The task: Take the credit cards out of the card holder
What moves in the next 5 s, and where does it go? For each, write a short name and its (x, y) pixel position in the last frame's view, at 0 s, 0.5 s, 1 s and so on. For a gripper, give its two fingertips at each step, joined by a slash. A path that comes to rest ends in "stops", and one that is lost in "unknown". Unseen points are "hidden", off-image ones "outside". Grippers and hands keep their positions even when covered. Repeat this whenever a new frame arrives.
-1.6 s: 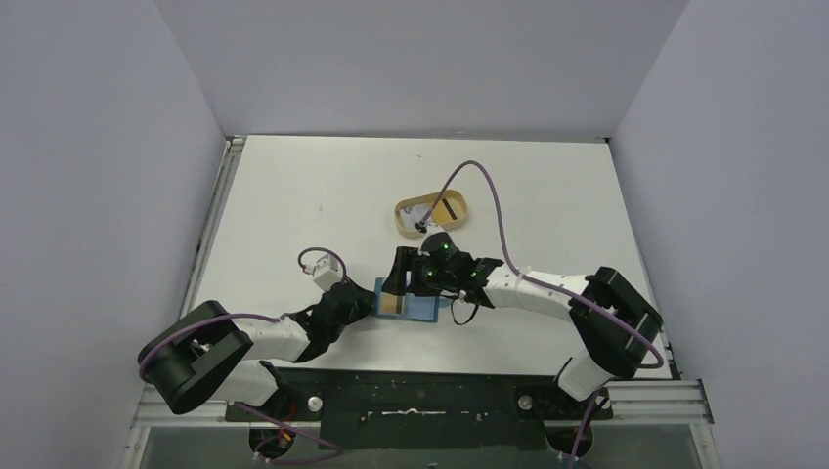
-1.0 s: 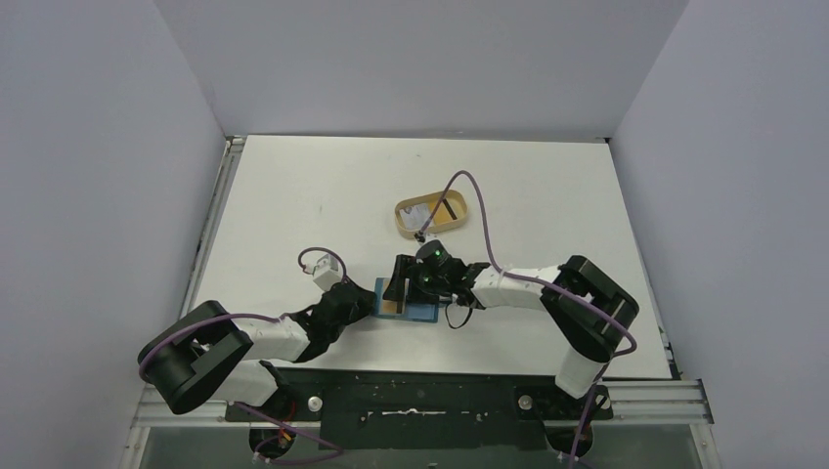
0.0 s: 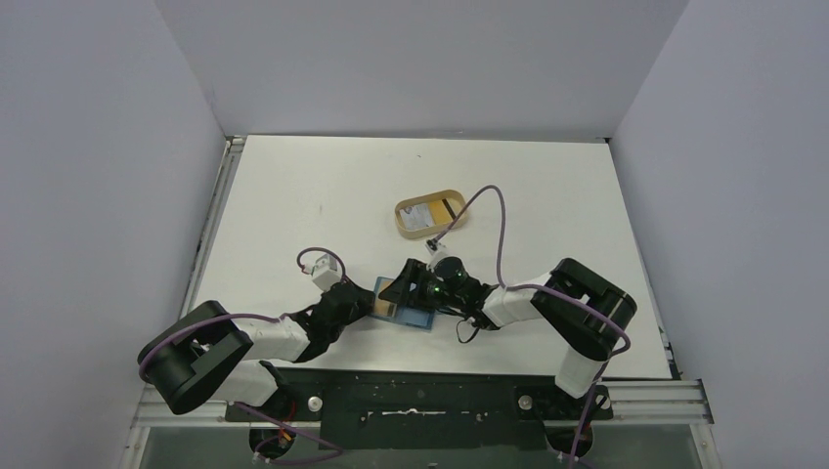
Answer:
gold credit card: (385, 303) (383, 302) (382, 301) (388, 303) (393, 303) (398, 303) (402, 303) (407, 303) (410, 299) (418, 262) (444, 203)
robot's right gripper: (379, 295)/(396, 300) (371, 291)/(383, 297) (370, 289)/(379, 296) (375, 296)/(386, 300) (384, 303)/(390, 305) (391, 303)/(397, 306) (401, 304)/(404, 305) (404, 303)/(409, 305) (412, 309)/(413, 309) (416, 269)/(418, 269) (447, 207)/(448, 207)

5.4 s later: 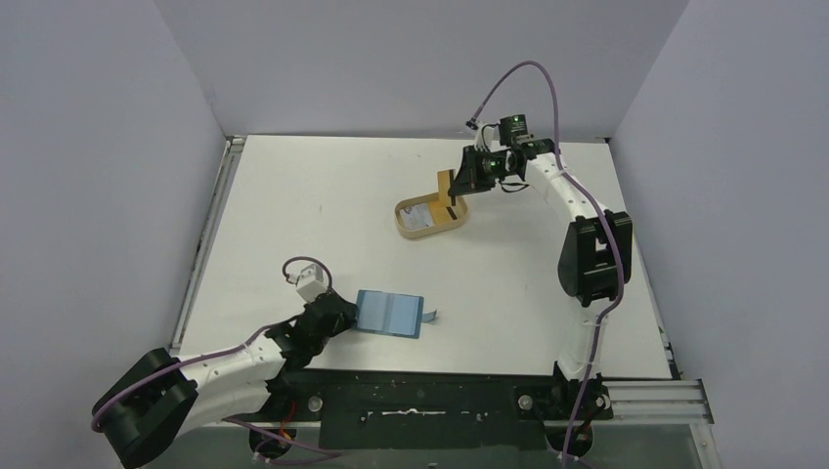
gold credit card: (447, 188) (450, 196) (446, 203) (442, 208) stops
robot's left gripper: (353, 306)/(354, 305) (351, 303)/(352, 302) (351, 302)/(352, 301) (351, 301)/(352, 300) (351, 301)/(352, 300) (349, 301)/(350, 301) (355, 286)/(356, 285) (373, 291)/(375, 291) (368, 292)/(369, 292) (357, 283)/(358, 283) (355, 285)/(357, 285)
robot's right gripper: (450, 194)/(451, 194) (453, 203)/(455, 203) (446, 204)/(448, 204) (444, 212)/(445, 212) (453, 207)/(457, 207) (457, 185)/(467, 185) (449, 217)/(462, 215) (429, 285)/(441, 283) (429, 304)/(441, 303) (421, 306)/(434, 305) (412, 306)/(422, 305)

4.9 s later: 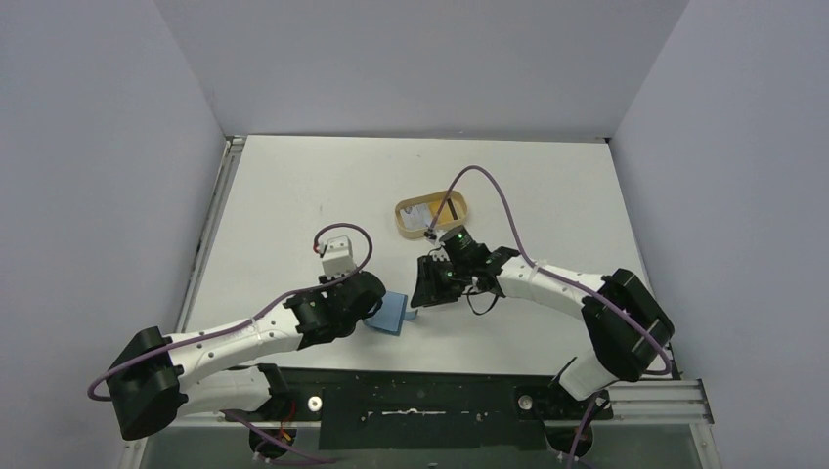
robot's left gripper: (355, 285)/(357, 285) (355, 287)/(356, 286) (351, 290)/(353, 289) (353, 290)/(354, 289) (373, 298)/(380, 297) (353, 304)/(374, 292) (356, 306)/(376, 295) (376, 301)/(385, 296) (377, 302)/(379, 301) (377, 308)/(378, 307) (373, 309)/(375, 309)
robot's right gripper: (412, 305)/(423, 304) (413, 315)/(420, 315) (415, 312)/(417, 312) (412, 311)/(414, 311) (410, 311)/(412, 311) (411, 310)/(413, 311) (411, 311)/(413, 311) (411, 310)/(413, 310) (411, 309)/(413, 310) (397, 307)/(399, 307) (390, 311)/(391, 311)

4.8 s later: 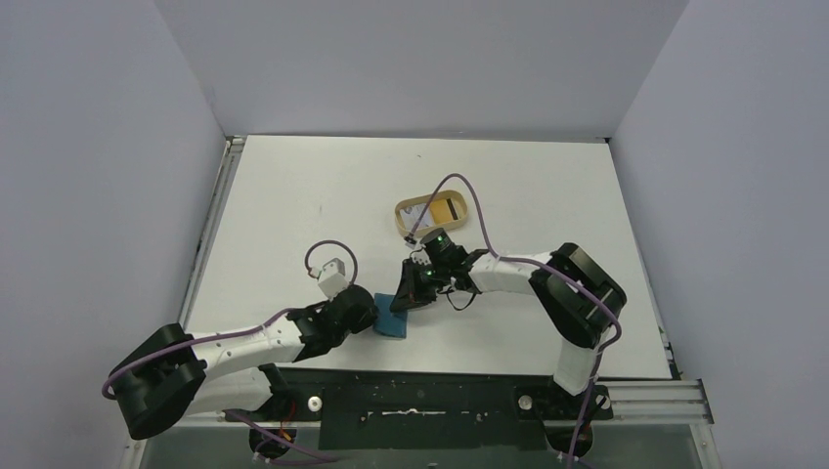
robot's right gripper: (391, 309)/(392, 309) (391, 312)/(392, 312) (390, 316)/(391, 316) (387, 318)/(388, 318) (384, 321)/(386, 321) (379, 324)/(382, 325) (375, 298)/(391, 296) (395, 303)/(408, 298) (389, 311)/(402, 306) (389, 315)/(395, 312) (392, 316)/(394, 315)

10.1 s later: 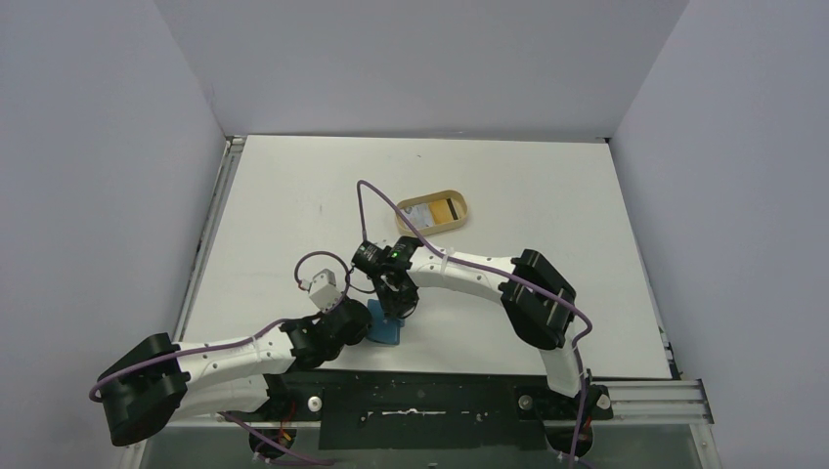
robot's right gripper: (393, 316)/(399, 313) (393, 314)/(396, 313) (386, 316)/(388, 315) (384, 320)/(387, 319) (383, 323)/(385, 322) (382, 324)/(384, 323) (381, 324)/(383, 324) (378, 326)/(381, 326) (368, 330)/(381, 329) (370, 314)/(384, 314) (427, 233)/(445, 235)

